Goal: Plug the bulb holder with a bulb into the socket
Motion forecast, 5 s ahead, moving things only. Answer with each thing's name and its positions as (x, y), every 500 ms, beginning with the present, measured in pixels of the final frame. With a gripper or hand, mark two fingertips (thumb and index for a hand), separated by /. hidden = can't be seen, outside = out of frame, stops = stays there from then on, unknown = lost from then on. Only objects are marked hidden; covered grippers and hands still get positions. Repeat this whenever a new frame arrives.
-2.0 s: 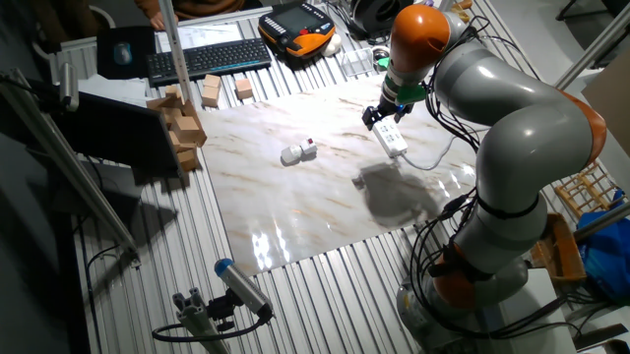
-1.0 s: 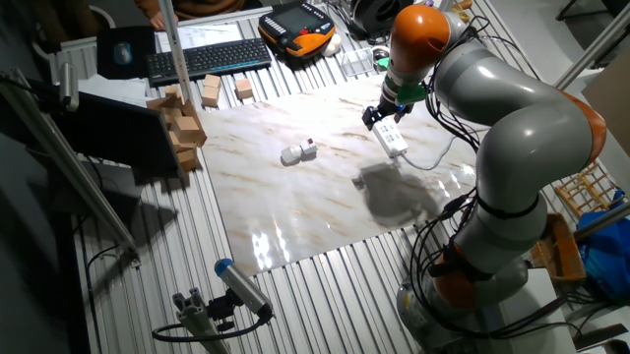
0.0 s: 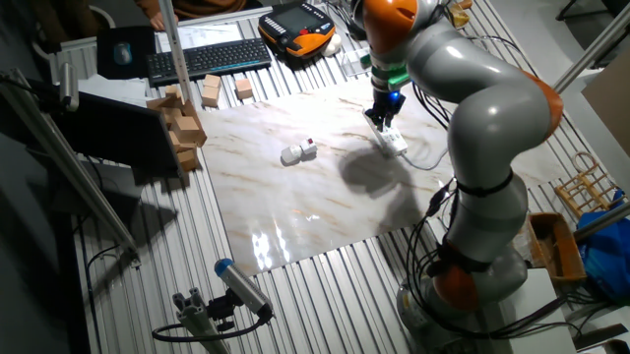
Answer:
gripper: (379, 130)/(386, 127) (382, 129)/(382, 129) (382, 129)/(382, 129) (382, 129)/(382, 129) (381, 128)/(381, 128) (363, 117)/(363, 117) (344, 121)/(344, 121) (325, 127)/(328, 128) (305, 132)/(317, 136) (301, 131)/(315, 138) (302, 131)/(314, 140)

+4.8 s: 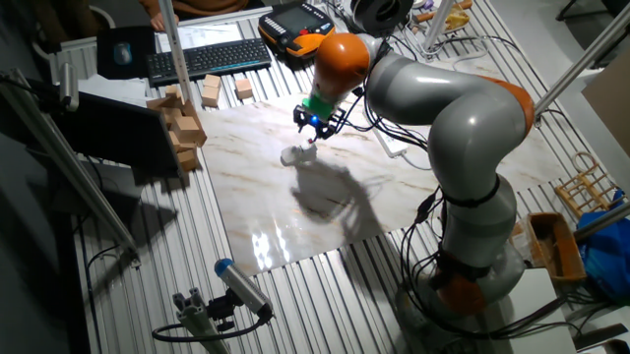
white bulb holder with bulb: (298, 151) (298, 151) (298, 151) (298, 151) (298, 151) (298, 151) (298, 151) (298, 151) (298, 151) (300, 150) (310, 146)
gripper: (302, 131)/(314, 139) (302, 132)/(313, 142) (302, 132)/(312, 143) (304, 132)/(311, 143) (302, 130)/(310, 147) (302, 132)/(308, 149) (302, 133)/(309, 150) (304, 134)/(311, 152) (305, 140)/(311, 152) (306, 141)/(311, 151) (315, 137)/(320, 146)

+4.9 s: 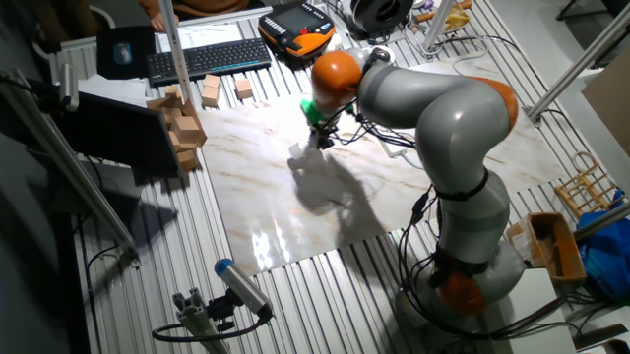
white bulb holder with bulb: (307, 147) (321, 142) (336, 138) (341, 137) (341, 137) (349, 133) (357, 130) (366, 127) (375, 126) stops
gripper: (312, 137)/(318, 147) (326, 131)/(332, 141) (341, 127)/(347, 137) (345, 126)/(351, 135) (344, 126)/(351, 135) (345, 126)/(352, 135) (354, 121)/(362, 130) (369, 118)/(376, 127) (379, 117)/(385, 126) stops

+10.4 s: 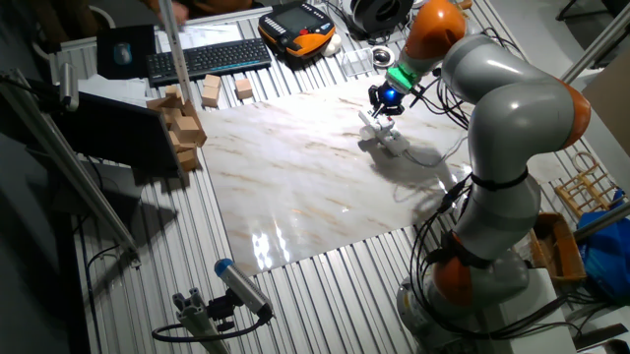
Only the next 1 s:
human hand: (165, 24)/(177, 29) (218, 43)/(231, 50) (222, 45)/(237, 52)

